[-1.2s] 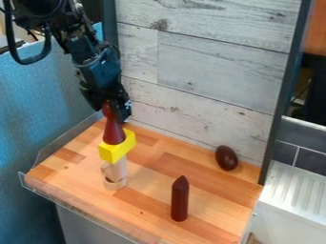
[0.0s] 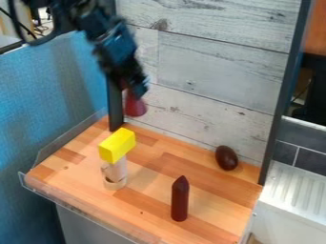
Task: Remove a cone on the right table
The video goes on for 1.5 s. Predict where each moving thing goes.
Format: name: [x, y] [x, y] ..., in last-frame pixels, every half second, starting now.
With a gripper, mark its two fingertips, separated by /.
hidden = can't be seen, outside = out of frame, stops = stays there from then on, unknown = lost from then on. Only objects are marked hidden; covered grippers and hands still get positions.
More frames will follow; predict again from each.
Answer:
dark red wooden cone: [133, 99] [166, 120] [187, 152] [194, 172]
black robot gripper: [122, 91]/[140, 98] [158, 110]/[171, 117] [181, 144]/[190, 152] [188, 163]/[195, 175]

